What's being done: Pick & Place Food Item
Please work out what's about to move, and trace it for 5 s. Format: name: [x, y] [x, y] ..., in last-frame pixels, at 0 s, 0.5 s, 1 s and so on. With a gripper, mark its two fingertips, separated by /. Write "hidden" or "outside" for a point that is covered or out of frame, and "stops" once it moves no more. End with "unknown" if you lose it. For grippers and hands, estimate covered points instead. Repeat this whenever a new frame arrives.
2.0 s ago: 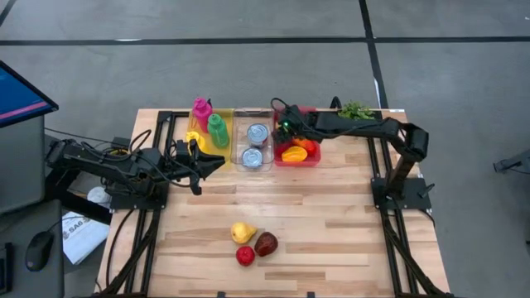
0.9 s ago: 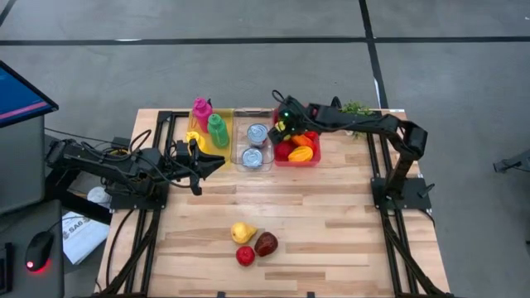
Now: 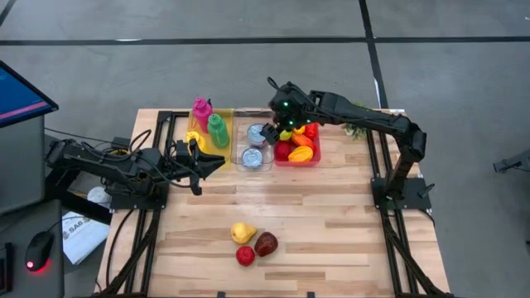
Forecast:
robot's right gripper: [260, 133]/[273, 121] [267, 157]/[280, 145] [266, 183]/[278, 172] [266, 189]/[278, 176] [261, 185]/[272, 173] [244, 185]/[257, 178] [252, 220]/[269, 218] [255, 239]/[272, 241] [254, 237]/[272, 240] [261, 235]/[279, 238] [261, 237]/[279, 238]

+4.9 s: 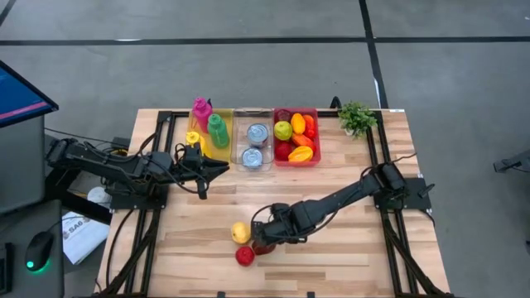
red apple: [245, 256] [245, 256] [245, 256] [245, 256] [245, 256] [235, 256] [222, 258] [217, 263] stops
robot's right gripper: [261, 237]/[279, 239] [261, 233]/[279, 235] [259, 236]/[276, 232] [259, 232]/[277, 232] [261, 238]/[278, 240] [252, 243]/[268, 245] [252, 243]/[265, 245] [256, 240]/[270, 240] [265, 216]/[280, 214] [270, 179]/[285, 176] [274, 151]/[287, 146]

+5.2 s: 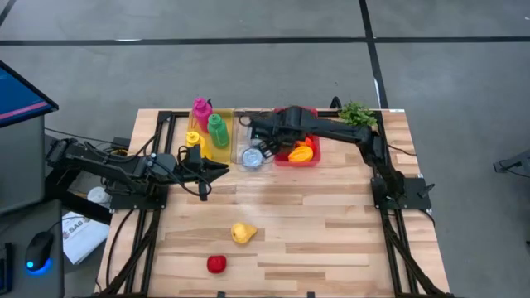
robot's right gripper: [277, 143]/[289, 136] [283, 129]/[295, 121] [292, 136]/[302, 126] [292, 136]/[301, 126] [289, 136]/[299, 126] [290, 137]/[302, 123] [275, 136]/[287, 122] [270, 159]/[281, 143] [268, 188]/[280, 173] [271, 186]/[276, 180] [273, 173]/[273, 172]

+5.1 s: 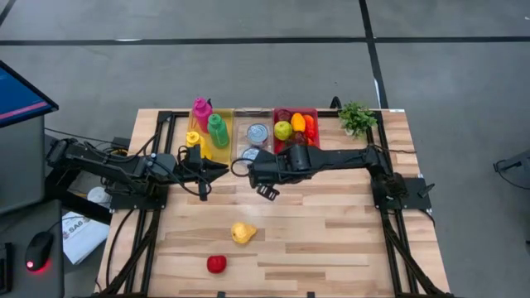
robot's left gripper: [229, 167]/[229, 169] [229, 166]/[229, 169] [229, 167]/[229, 170] [228, 168]/[229, 171] [228, 168]/[229, 171] [228, 169]/[229, 172] [229, 171]/[230, 174] [243, 190]/[243, 190] [240, 201]/[240, 201] [246, 212]/[246, 212] [243, 223]/[243, 223]
robot's right gripper: [273, 168]/[273, 168] [273, 159]/[273, 158] [256, 173]/[256, 173] [258, 168]/[258, 168] [252, 175]/[252, 175] [274, 177]/[274, 177] [295, 181]/[295, 181] [316, 175]/[316, 175] [320, 175]/[320, 175] [317, 180]/[317, 180] [318, 189]/[318, 189]

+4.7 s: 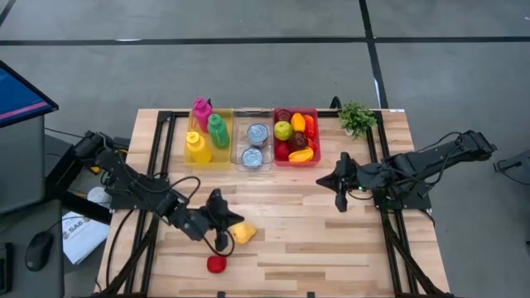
yellow pear: [243, 233] [243, 233] [243, 233] [243, 233] [243, 233] [243, 233] [243, 233] [243, 232] [243, 232] [247, 224] [251, 198]
robot's left gripper: [244, 218]/[244, 218] [244, 224]/[244, 224] [238, 223]/[239, 226] [238, 215]/[240, 234] [237, 212]/[240, 236] [239, 214]/[241, 237] [244, 221]/[245, 243] [243, 221]/[245, 243] [243, 223]/[245, 241] [248, 221]/[251, 239] [251, 188]/[255, 201]

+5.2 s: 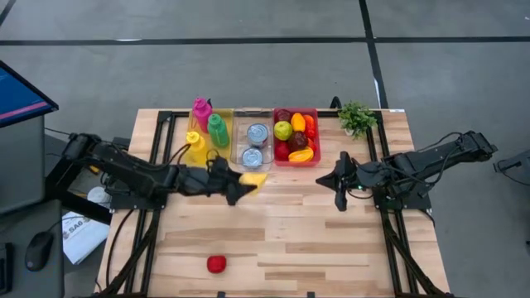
yellow pear: [252, 183] [256, 161] [250, 137] [250, 126] [253, 120] [265, 121] [271, 123] [271, 125] [270, 128] [272, 133] [273, 134]
robot's left gripper: [251, 177]/[256, 186] [253, 157]/[259, 161] [247, 134]/[254, 134] [242, 123]/[249, 121] [253, 123]/[257, 118] [268, 126]/[270, 120] [268, 124]/[270, 117] [269, 126]/[271, 118] [270, 129]/[271, 120] [273, 136]/[274, 126] [273, 135]/[274, 126]
robot's right gripper: [316, 182]/[316, 182] [312, 161]/[312, 161] [319, 112]/[319, 112] [322, 97]/[322, 97] [305, 102]/[305, 102] [296, 119]/[296, 119] [295, 118]/[295, 117] [286, 129]/[287, 115] [275, 131]/[276, 115] [274, 130]/[275, 117] [275, 126]/[275, 122]

